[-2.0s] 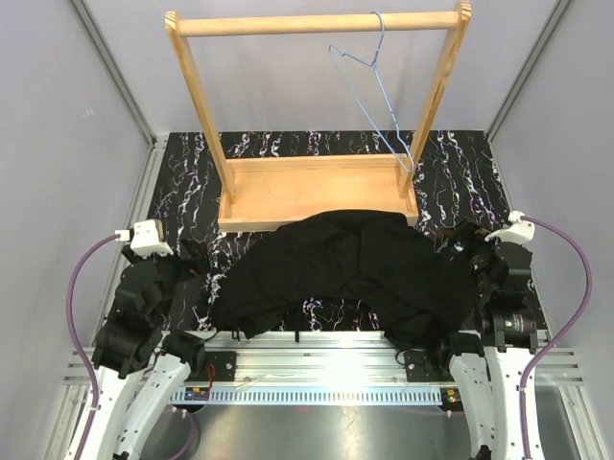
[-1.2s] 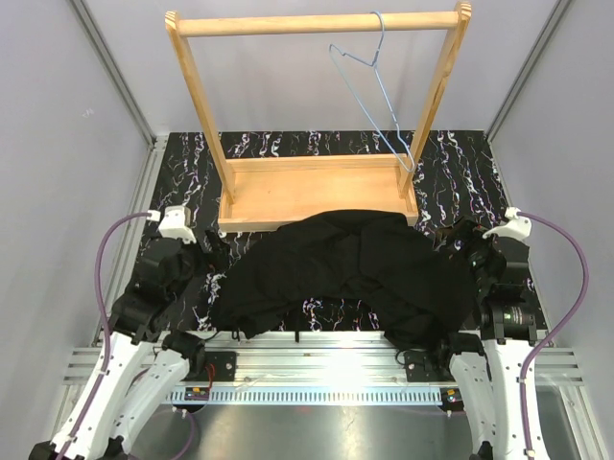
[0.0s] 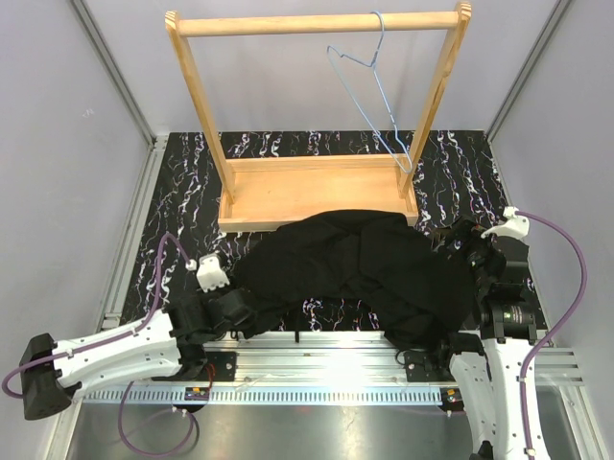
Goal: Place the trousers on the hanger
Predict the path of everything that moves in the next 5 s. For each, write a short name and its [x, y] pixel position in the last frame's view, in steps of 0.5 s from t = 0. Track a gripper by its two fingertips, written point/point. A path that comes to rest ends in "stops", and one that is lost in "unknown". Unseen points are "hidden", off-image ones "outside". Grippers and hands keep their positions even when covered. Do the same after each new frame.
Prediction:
black trousers: [353, 271] [340, 270] [320, 270] [304, 275] [298, 278] [299, 283] [300, 282] [307, 276] [314, 270] [319, 265] [319, 266]
robot's left gripper: [229, 298]/[241, 294] [234, 267]/[234, 267] [189, 234]/[189, 234] [161, 235]/[161, 235] [136, 245]/[136, 245] [161, 238]/[161, 238] [161, 239]/[161, 239] [149, 241]/[149, 241] [149, 233]/[149, 233] [180, 209]/[180, 209] [188, 214]/[188, 214]
robot's right gripper: [436, 229]/[465, 242] [432, 232]/[461, 246] [412, 241]/[443, 251] [384, 256]/[416, 261] [390, 244]/[421, 252] [397, 241]/[426, 249] [405, 241]/[405, 241] [456, 207]/[456, 207] [495, 205]/[495, 205] [495, 197]/[495, 197] [483, 195]/[483, 195]

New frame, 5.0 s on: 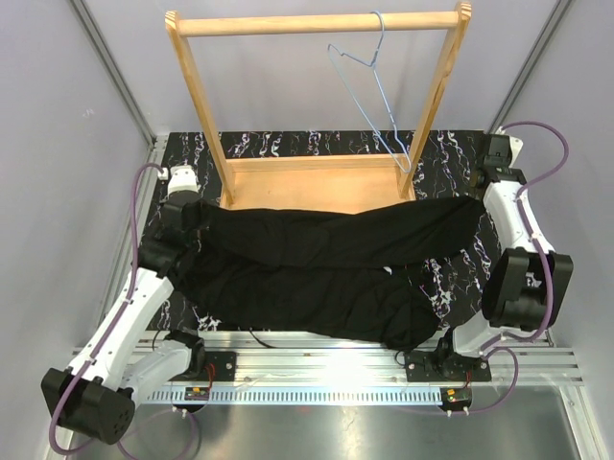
robot's left gripper: [188, 214]/[188, 214] [182, 215]/[182, 215] [175, 215]/[175, 215] [174, 215]/[174, 215] [173, 215]/[173, 215] [172, 217]/[172, 217] [175, 222]/[211, 217] [197, 256]/[229, 249] [181, 261]/[199, 246] [183, 256]/[193, 244] [187, 245]/[187, 245]
robot's right gripper: [482, 195]/[482, 195] [459, 209]/[490, 221] [438, 248]/[464, 258] [425, 262]/[447, 270] [435, 267]/[436, 268] [474, 221]/[474, 221] [495, 202]/[495, 202] [485, 199]/[485, 199] [472, 210]/[472, 210] stops

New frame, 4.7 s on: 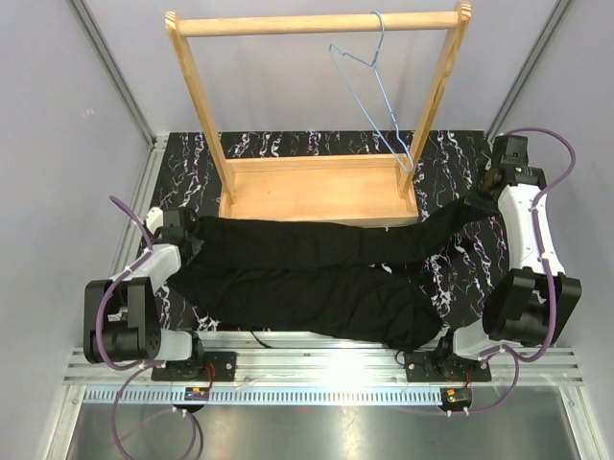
black trousers: [311, 272] [308, 270] [304, 270] [302, 267] [300, 258] stops
robot's left gripper: [191, 251]/[191, 250] [176, 232]/[176, 232] [155, 227]/[155, 227] [169, 228]/[169, 227] [172, 196]/[172, 196] [178, 187]/[178, 186] [179, 184]/[179, 184] [179, 184]/[179, 183] [180, 184]/[181, 183] [155, 203]/[178, 180] [132, 248]/[147, 224]
robot's right gripper: [472, 207]/[472, 207] [478, 206]/[478, 206] [490, 215]/[490, 215] [474, 215]/[474, 215] [462, 185]/[462, 185] [456, 175]/[477, 183] [459, 182]/[478, 192] [447, 194]/[459, 201] [450, 164]/[464, 172] [451, 181]/[469, 192] [451, 188]/[472, 199]

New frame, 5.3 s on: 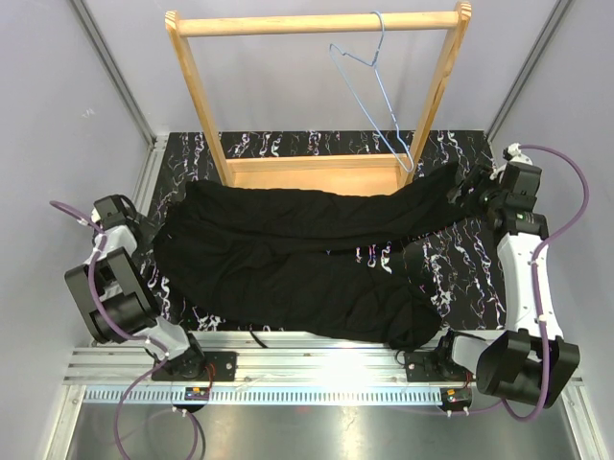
black trousers: [298, 256] [300, 256] [303, 255] [304, 254] [304, 251] [306, 244] [306, 242] [306, 242] [305, 242] [306, 239] [317, 228]
robot's left gripper: [143, 255]/[156, 234] [170, 245]/[171, 243] [156, 225]/[156, 225] [149, 218]/[149, 218] [142, 219]/[142, 219] [140, 221]/[140, 221] [141, 221]/[141, 221] [144, 219]/[144, 219] [146, 219]/[146, 219] [146, 220]/[146, 220] [138, 230]/[138, 230]
robot's right gripper: [450, 194]/[471, 205] [446, 200]/[468, 211] [389, 230]/[400, 230] [375, 291]/[375, 291] [351, 284]/[351, 284] [353, 254]/[353, 254] [400, 252]/[404, 253] [398, 275]/[417, 281] [393, 293]/[413, 300] [415, 255]/[415, 255] [473, 245]/[473, 245]

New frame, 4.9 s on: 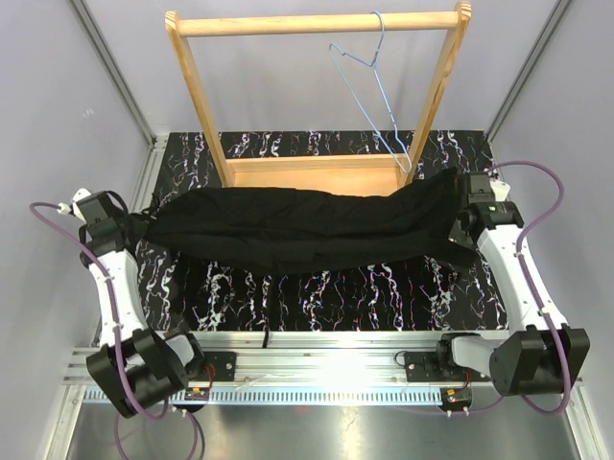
black trousers: [317, 228] [321, 227] [325, 224] [328, 219] [329, 218] [330, 218] [330, 218] [330, 218] [328, 218] [323, 218] [319, 219]
robot's left gripper: [139, 228]/[139, 228] [142, 240]/[142, 240] [159, 216]/[159, 216] [177, 196]/[177, 196] [154, 182]/[177, 161] [148, 223]/[167, 197] [171, 235]/[181, 211] [177, 236]/[185, 213] [183, 220]/[183, 220] [161, 205]/[161, 204] [161, 207]/[161, 206]
robot's right gripper: [466, 244]/[466, 244] [480, 241]/[480, 241] [476, 210]/[476, 210] [469, 194]/[469, 194] [472, 185]/[499, 194] [477, 178]/[506, 193] [461, 187]/[489, 202] [459, 186]/[487, 201] [458, 189]/[486, 204] [448, 206]/[476, 221] [448, 207]/[474, 221]

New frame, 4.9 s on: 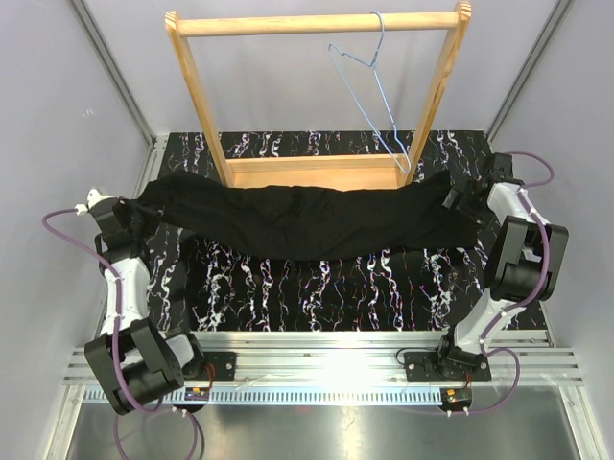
black trousers: [319, 219] [319, 219] [316, 219] [311, 226] [310, 237] [310, 246] [311, 246] [314, 246] [315, 246] [314, 248] [308, 266]
robot's left gripper: [160, 207]/[161, 206] [161, 209]/[161, 208] [159, 209]/[159, 209] [151, 215]/[152, 215] [146, 240]/[147, 240] [142, 248]/[143, 247] [146, 239]/[147, 239] [161, 225]/[161, 225] [188, 212]/[189, 212] [197, 211]/[197, 211] [191, 218]/[192, 217]
robot's right gripper: [446, 211]/[472, 225] [445, 208]/[471, 221] [454, 214]/[459, 217] [456, 238]/[456, 238] [473, 241]/[473, 241] [478, 246]/[478, 246] [469, 236]/[480, 242] [426, 220]/[426, 220] [372, 238]/[372, 238] [336, 245]/[336, 245] [319, 271]/[319, 271]

